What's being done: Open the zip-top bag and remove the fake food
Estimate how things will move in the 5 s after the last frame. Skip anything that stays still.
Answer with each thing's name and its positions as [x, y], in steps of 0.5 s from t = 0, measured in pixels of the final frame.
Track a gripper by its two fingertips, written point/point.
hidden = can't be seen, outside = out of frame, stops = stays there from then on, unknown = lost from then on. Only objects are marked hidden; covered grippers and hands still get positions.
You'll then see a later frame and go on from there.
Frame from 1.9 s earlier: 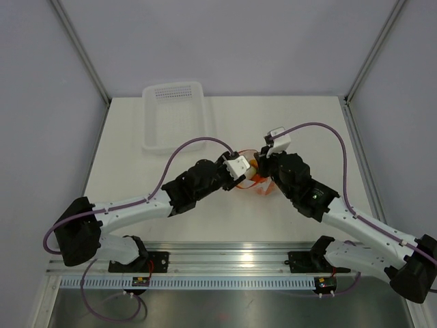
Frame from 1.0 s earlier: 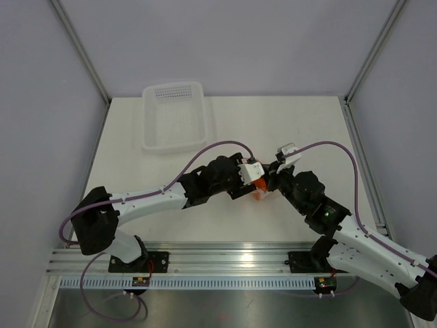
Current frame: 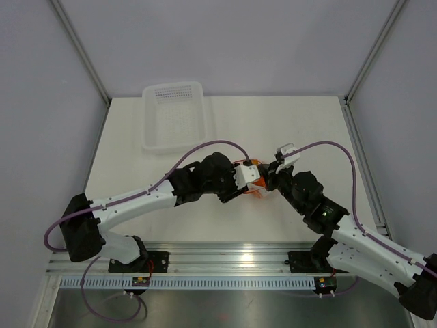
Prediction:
clear zip-top bag with orange zipper: [255, 178] [256, 178] [257, 178] [259, 176] [259, 176] [259, 175] [258, 175] [262, 172] [264, 171] [262, 170] [254, 171]
small orange toy pumpkin: [258, 181] [258, 180] [259, 180] [263, 179] [263, 180] [263, 181] [263, 182] [267, 180] [270, 179] [269, 179] [259, 179]
round toy orange: [259, 192] [259, 192] [260, 192] [263, 189] [263, 181] [263, 172] [264, 164] [270, 161] [274, 160] [274, 159] [269, 160]
robot's left gripper: [237, 183]/[240, 193] [235, 175]/[238, 181] [242, 173]/[242, 173] [244, 170]/[245, 173] [240, 177]/[242, 180] [240, 178]/[241, 183] [242, 175]/[246, 187] [245, 174]/[246, 179] [244, 171]/[248, 181] [249, 169]/[253, 181] [243, 173]/[243, 173]
robot's right gripper: [259, 165]/[259, 165] [260, 164]/[260, 164] [260, 164]/[260, 164] [267, 163]/[267, 163] [263, 165]/[263, 165] [263, 165]/[263, 165] [264, 165]/[264, 165] [270, 166]/[270, 166] [273, 165]/[273, 165] [280, 166]/[280, 166] [274, 164]/[274, 164]

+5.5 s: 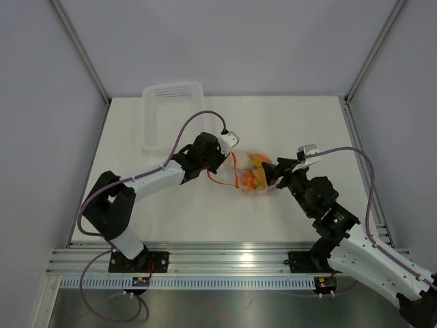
small orange toy pumpkin: [249, 180] [247, 180] [247, 181] [246, 181] [245, 182] [242, 183] [241, 183] [240, 183] [242, 184] [244, 183] [240, 178]
knobbly yellow toy ginger: [259, 172] [258, 172] [258, 173] [257, 172] [255, 171] [252, 171] [250, 172] [250, 172] [253, 172] stops
small beige toy garlic: [262, 189] [260, 190] [260, 190] [259, 190] [257, 190] [254, 190] [253, 190] [252, 190] [255, 193] [255, 192] [255, 189]
robot's left gripper: [221, 161]/[221, 161] [218, 164]/[224, 170] [221, 167]/[230, 176] [220, 167]/[230, 176] [227, 177]/[236, 186] [227, 175]/[240, 183] [222, 172]/[238, 176] [226, 175]/[240, 177] [232, 184]/[246, 184] [238, 181]/[247, 181] [233, 178]/[242, 178]
robot's right gripper: [263, 162]/[277, 158] [269, 154]/[281, 155] [269, 160]/[277, 162] [269, 166]/[278, 169] [268, 169]/[270, 170] [269, 169]/[269, 169] [269, 170]/[269, 170] [269, 170]/[269, 170] [269, 169]/[269, 169] [267, 169]/[267, 169] [276, 166]/[276, 166]

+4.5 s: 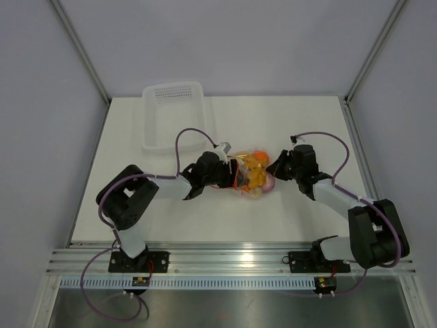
clear zip-top bag with orange zipper: [247, 174] [247, 172] [253, 170] [258, 170] [258, 171] [257, 171] stops
small orange toy pumpkin: [244, 183] [240, 178] [232, 168] [219, 167] [200, 148] [182, 121] [185, 122] [178, 109] stops
knobbly yellow toy ginger: [255, 173] [255, 171] [262, 168] [268, 170] [268, 170] [268, 171] [267, 171] [266, 171] stops
small beige toy garlic: [255, 192] [255, 189] [260, 184] [266, 184] hidden hidden hidden hidden hidden hidden hidden
round toy orange: [261, 159] [263, 158] [272, 156] [278, 154] [279, 154] [278, 154] stops
purple toy onion: [267, 182] [269, 181] [277, 179] [284, 179] [284, 179] [283, 180] [283, 180] [281, 180] stops
yellow toy lemon: [243, 158] [246, 157] [255, 154] [261, 154] stops
robot's left gripper: [238, 181]/[247, 181] [233, 179]/[243, 179] [226, 166]/[234, 166] [213, 168]/[222, 166] [194, 152]/[203, 149] [176, 123]/[183, 117] [165, 134]/[178, 121] [158, 144]/[168, 131] [170, 158]/[179, 147] [198, 177]/[208, 170] [214, 178]/[222, 173]
robot's right gripper: [267, 169]/[267, 169] [275, 167]/[275, 167] [281, 166]/[281, 166] [289, 165]/[289, 165] [289, 165]/[289, 165] [287, 165]/[287, 165] [286, 167]/[286, 167] [284, 167]/[284, 167] stops

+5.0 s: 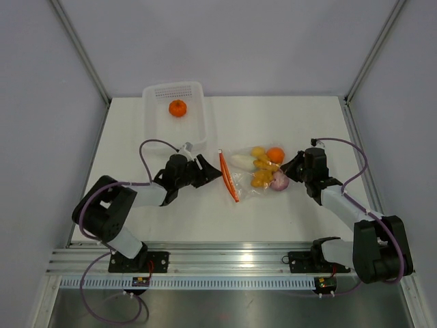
clear zip-top bag with orange zipper: [255, 173] [254, 170] [253, 170] [253, 171] [254, 172] [255, 172] [255, 172] [259, 171] [270, 170] [278, 172] [277, 173]
knobbly yellow toy ginger: [264, 172] [261, 173] [258, 173] [259, 175] [259, 178] [259, 178] [259, 178] [256, 175] [249, 170] [239, 168] [221, 154]
round toy orange: [275, 155] [274, 155] [272, 156] [269, 157] [268, 157] [267, 157] [267, 158] [274, 157] [290, 158] [300, 160] [300, 160]
purple toy onion: [279, 181] [276, 181] [274, 182] [274, 183] [275, 183] [275, 183] [275, 184] [280, 182] [292, 182] [301, 185] [301, 185]
yellow toy lemon: [258, 153] [256, 153] [254, 154] [252, 156] [250, 159] [250, 160] [250, 161] [257, 159] [273, 156] [281, 156] [281, 156]
white toy radish with green leaves: [247, 164] [246, 163] [246, 164] [248, 168] [250, 170] [251, 170] [251, 171] [257, 171] [269, 170] [273, 168] [273, 168]
pinkish toy egg: hidden hidden hidden hidden hidden hidden hidden hidden [281, 169] [290, 170] [290, 170]
robot's left gripper: [213, 177]/[221, 173] [224, 171]/[230, 168] [230, 177]/[238, 174] [246, 181]/[251, 178] [253, 182]/[255, 180] [253, 182]/[258, 180] [256, 182]/[258, 181] [253, 179]/[256, 178] [249, 175]/[251, 174] [238, 176]/[241, 174] [220, 160]/[223, 158]
robot's right gripper: [282, 167]/[282, 167] [279, 166]/[279, 166] [275, 169]/[275, 169] [274, 169]/[274, 169] [273, 170]/[273, 170] [272, 168]/[272, 168] [269, 169]/[269, 169] [280, 167]/[280, 167] [300, 166]/[300, 166] [307, 171]/[307, 171] [306, 171]/[306, 171]

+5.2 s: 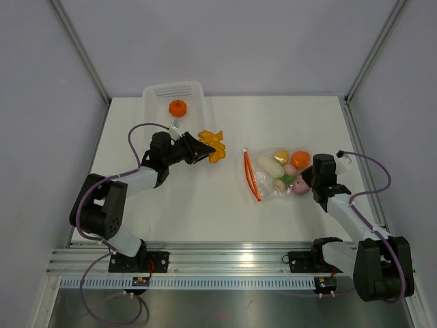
clear zip-top bag with orange zipper: [277, 173] [277, 173] [276, 173] [276, 173] [274, 173] [272, 172] stops
knobbly yellow toy ginger: [212, 146] [183, 114] [177, 127] [171, 137] stops
small beige toy garlic: [279, 185] [279, 185] [278, 185] [277, 185] [276, 185] [273, 184] [272, 184] [270, 183] [267, 182] [266, 183] [267, 186]
round toy orange: [300, 160] [300, 160] [300, 160] [299, 160] [297, 159] [295, 158] [293, 158] [292, 158] [291, 158] [289, 158] [286, 158]
purple toy onion: [301, 185] [300, 185] [299, 186] [298, 186] [297, 185] [295, 184] [293, 184] [291, 183] stops
yellow toy lemon: [281, 156] [281, 156] [281, 156] [281, 156] [280, 156] [278, 156] [276, 155] [275, 155] [274, 154] [272, 154] [269, 156]
white toy radish with green leaves: [273, 168] [273, 168] [273, 168] [272, 168] [271, 168] [269, 167] [268, 166] [267, 166] [265, 165] [265, 166] [266, 170]
pinkish toy egg: [290, 170] [290, 170] [289, 171] [289, 171] [288, 170] [286, 169] [284, 169] [283, 168] [281, 168] stops
robot's left gripper: [212, 151]/[214, 149] [185, 119]/[186, 116] [175, 130]/[180, 116] [199, 154]/[207, 146] [222, 180]/[228, 176] [235, 178]/[241, 175] [241, 181]/[245, 179] [241, 181]/[245, 179] [243, 170]/[246, 170] [246, 176]/[252, 174] [256, 182]/[264, 181]
robot's right gripper: [306, 171]/[306, 171] [304, 171]/[304, 171] [303, 171]/[303, 171] [301, 172]/[301, 172] [300, 172]/[300, 172] [297, 169]/[297, 169] [295, 169]/[295, 169] [294, 169]/[294, 169] [292, 168]/[292, 168] [289, 169]/[289, 169] [288, 169]/[288, 169]

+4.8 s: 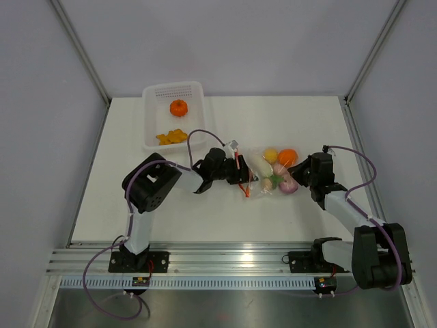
small beige toy garlic: [266, 184] [268, 189] [272, 189] [272, 189] [271, 188] [268, 187] [254, 183] [234, 171] [216, 145] [204, 140] [196, 137]
white toy radish with green leaves: [265, 168] [269, 174] [272, 176] [272, 176] [273, 175] [274, 175] [269, 173] stops
robot's left gripper: [251, 180]/[258, 178] [260, 185]/[268, 184] [268, 191]/[277, 192] [265, 188]/[276, 189] [268, 190]/[278, 190] [270, 190]/[277, 190] [252, 180]/[258, 179] [235, 170]/[240, 168] [216, 146]/[220, 143] [196, 125]/[200, 120] [184, 129]/[194, 119]
robot's right gripper: [289, 169]/[289, 169] [288, 170]/[288, 170] [287, 171]/[287, 171] [287, 171]/[287, 171] [281, 172]/[281, 172] [283, 172]/[283, 172] [297, 169]/[297, 169] [299, 171]/[299, 171] [298, 171]/[298, 171] [296, 172]/[296, 172] [295, 172]/[295, 172]

